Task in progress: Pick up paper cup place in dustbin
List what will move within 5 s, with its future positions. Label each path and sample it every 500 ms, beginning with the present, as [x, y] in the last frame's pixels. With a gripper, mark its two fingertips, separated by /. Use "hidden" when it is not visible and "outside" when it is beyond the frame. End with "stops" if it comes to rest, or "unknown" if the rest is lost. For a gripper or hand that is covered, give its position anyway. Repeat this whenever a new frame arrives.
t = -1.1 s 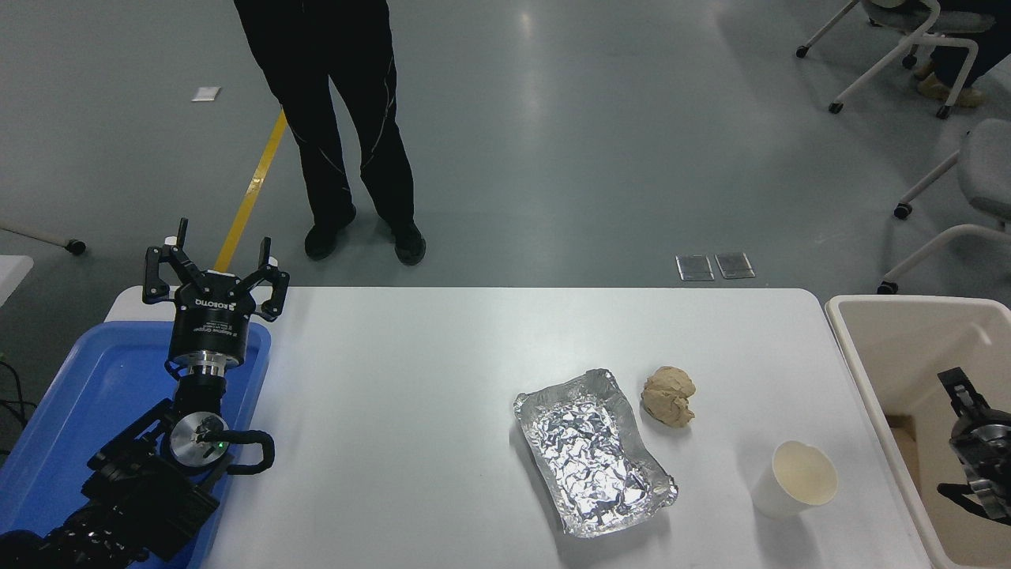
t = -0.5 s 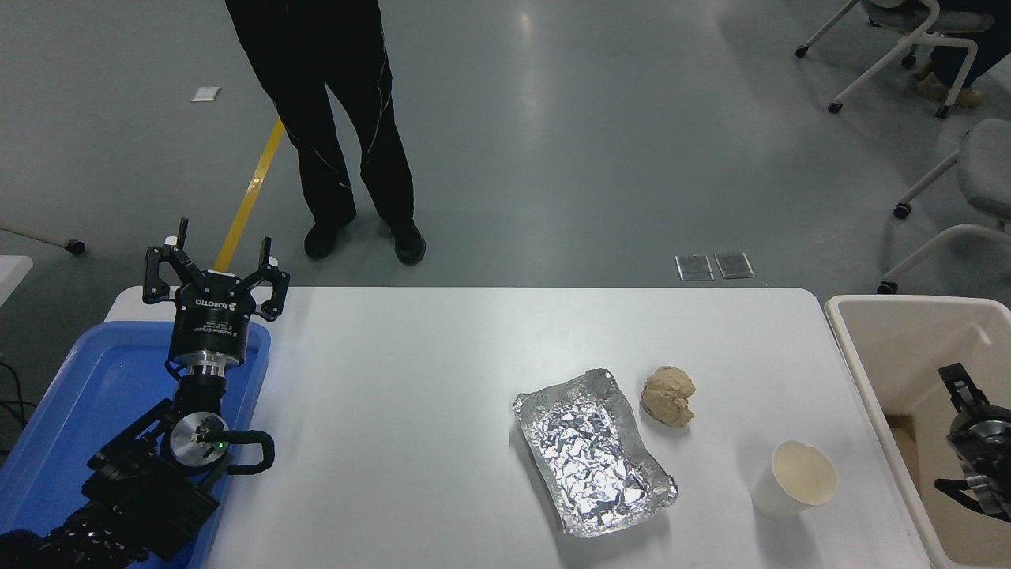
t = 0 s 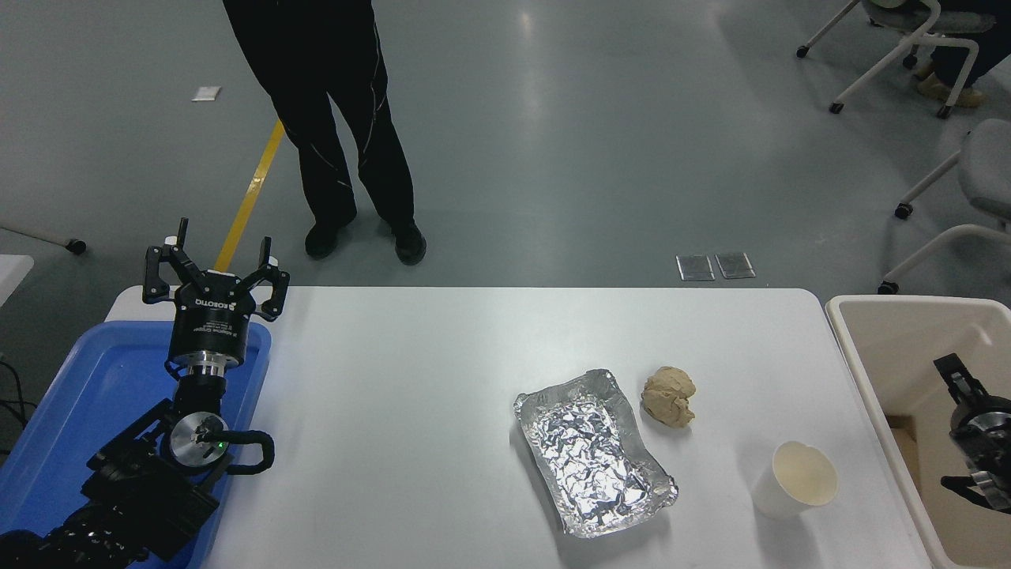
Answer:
robot's right gripper: [953, 374]/[991, 431] [948, 361]/[1000, 411] [876, 277]/[926, 321] [717, 215]/[786, 235] [692, 257]/[781, 265] [699, 276]/[792, 280] [773, 364]/[858, 377] [810, 430]/[888, 456] [814, 465]/[888, 492] [801, 479]/[873, 505] [819, 492]/[819, 492]

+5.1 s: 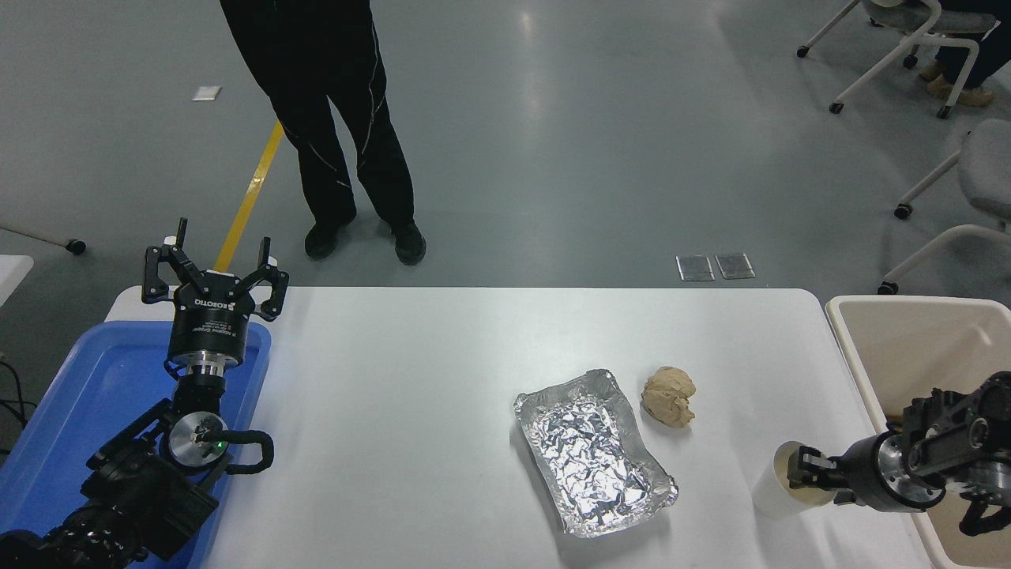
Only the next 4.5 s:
white paper cup: [795, 479] [811, 462] [802, 389] [764, 315] [763, 283] [807, 274] [900, 325] [958, 403] [953, 449] hidden
robot's right gripper: [818, 493]/[818, 493] [835, 481]/[835, 481] [840, 428]/[840, 428] [790, 322]/[790, 322] [759, 305]/[759, 305] [822, 287]/[822, 287] [934, 315]/[934, 315] [982, 399]/[982, 399] [978, 422]/outside [979, 396]/outside

